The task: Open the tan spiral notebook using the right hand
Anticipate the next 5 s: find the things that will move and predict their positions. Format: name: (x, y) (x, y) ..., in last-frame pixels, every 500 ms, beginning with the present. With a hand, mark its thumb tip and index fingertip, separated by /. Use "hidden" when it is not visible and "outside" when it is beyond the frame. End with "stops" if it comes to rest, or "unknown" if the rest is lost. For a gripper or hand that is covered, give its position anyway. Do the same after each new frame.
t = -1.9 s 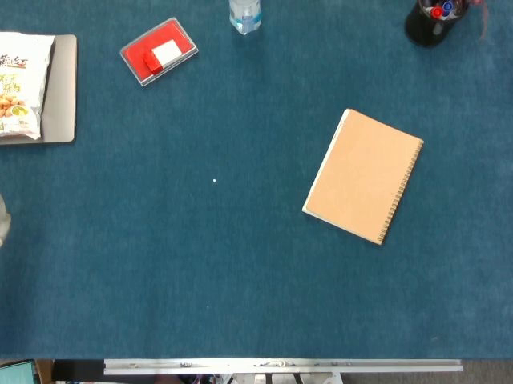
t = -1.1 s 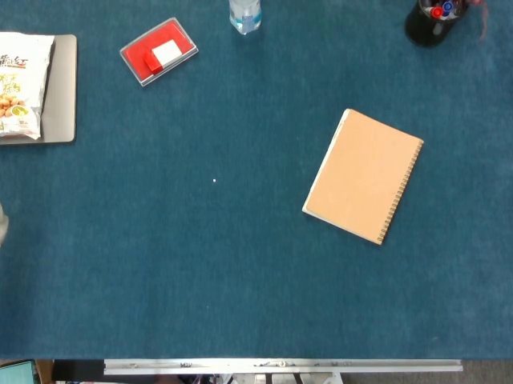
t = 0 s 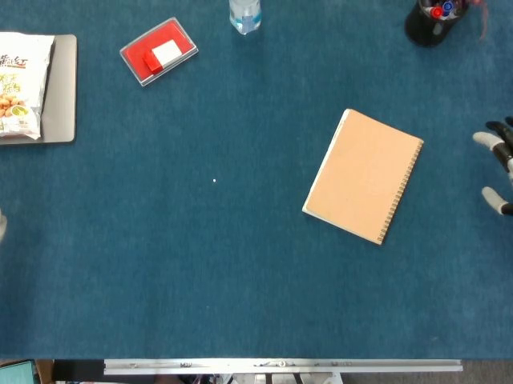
tan spiral notebook: (363, 176) (363, 176) (363, 176) (363, 176) (363, 176) (363, 176) (363, 176) (363, 176) (362, 177) (357, 183) (349, 193)
right robot hand: (485, 190)/(475, 137) (467, 166)/(451, 120) (470, 150)/(447, 110) (473, 154)/(445, 118) (470, 154)/(440, 122) (452, 152)/(422, 123) (443, 150)/(414, 124) (440, 154)/(412, 128) (440, 156)/(412, 131) (436, 165)/(407, 140) (433, 179)/(403, 154)

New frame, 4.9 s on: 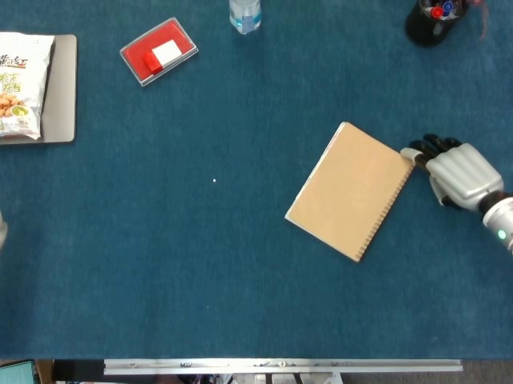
tan spiral notebook: (350, 191) (342, 203) (340, 206) (336, 208) (326, 214) (318, 221) (316, 224) stops
right robot hand: (433, 177)/(403, 152) (434, 192)/(402, 169) (437, 198)/(404, 176) (434, 209)/(402, 189) (426, 225)/(394, 207) (419, 240)/(386, 225) (417, 242)/(382, 227) (415, 232)/(378, 212) (397, 212)/(362, 190) (380, 196)/(345, 175) (373, 191)/(337, 172)

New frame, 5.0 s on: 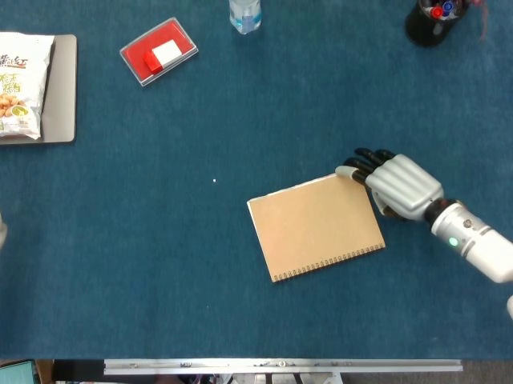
tan spiral notebook: (316, 224) (315, 230) (313, 244) (314, 246) (314, 246) (314, 246) (314, 246) (314, 246) (314, 246) (311, 246) (309, 247)
right robot hand: (374, 190)/(337, 171) (370, 196)/(335, 178) (382, 214)/(345, 195) (386, 217)/(349, 198) (385, 217)/(350, 196) (389, 220)/(351, 194) (391, 227)/(345, 198) (384, 231)/(336, 205) (375, 233)/(327, 207) (370, 232)/(328, 210) (368, 232)/(334, 215)

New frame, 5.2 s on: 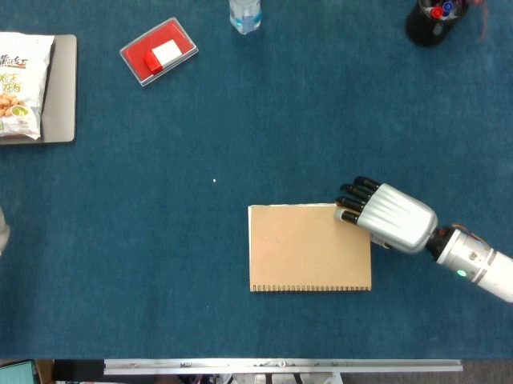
tan spiral notebook: (309, 248) (325, 246) (343, 247) (362, 253) (381, 256) (397, 246) (420, 229) (442, 212) (456, 204) (451, 206) (448, 208)
right robot hand: (368, 232)/(337, 216) (381, 229)/(355, 216) (395, 232)/(374, 222) (412, 239)/(393, 234) (429, 242)/(410, 237) (442, 234)/(424, 227) (463, 222)/(447, 214) (481, 210)/(469, 201) (490, 209)/(480, 198) (487, 209)/(468, 186) (483, 211)/(454, 183)

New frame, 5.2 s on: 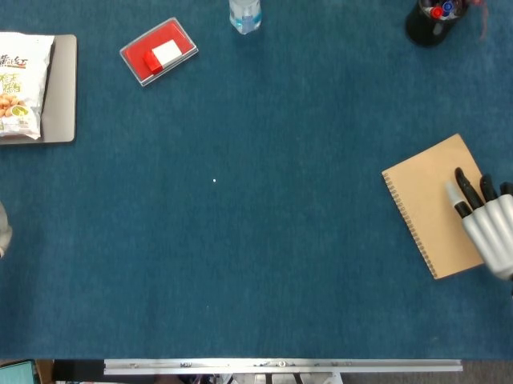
right robot hand: (481, 212)/(449, 184) (475, 213)/(442, 182) (468, 214)/(429, 179) (467, 214)/(426, 179) (461, 214)/(415, 180) (462, 214)/(414, 178) (476, 206)/(424, 173) (503, 214)/(450, 178) (511, 226)/(464, 192) (511, 229)/(473, 195) (511, 230)/(467, 197)

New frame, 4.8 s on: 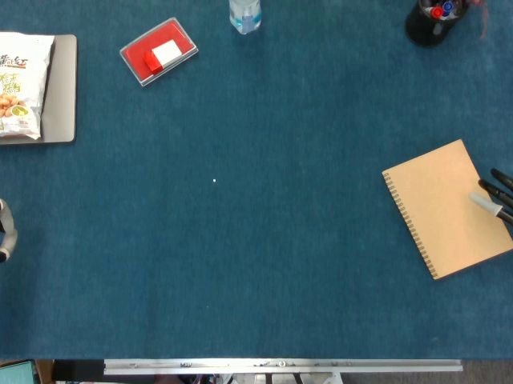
tan spiral notebook: (448, 210) (448, 210) (448, 210) (439, 210) (432, 208) stops
right robot hand: (511, 230)/(471, 195) (510, 231)/(463, 199) (502, 238)/(450, 210) (492, 241)/(438, 216) (478, 247)/(421, 227) (490, 248)/(434, 225) (500, 239)/(446, 212) (501, 231)/(449, 203) stops

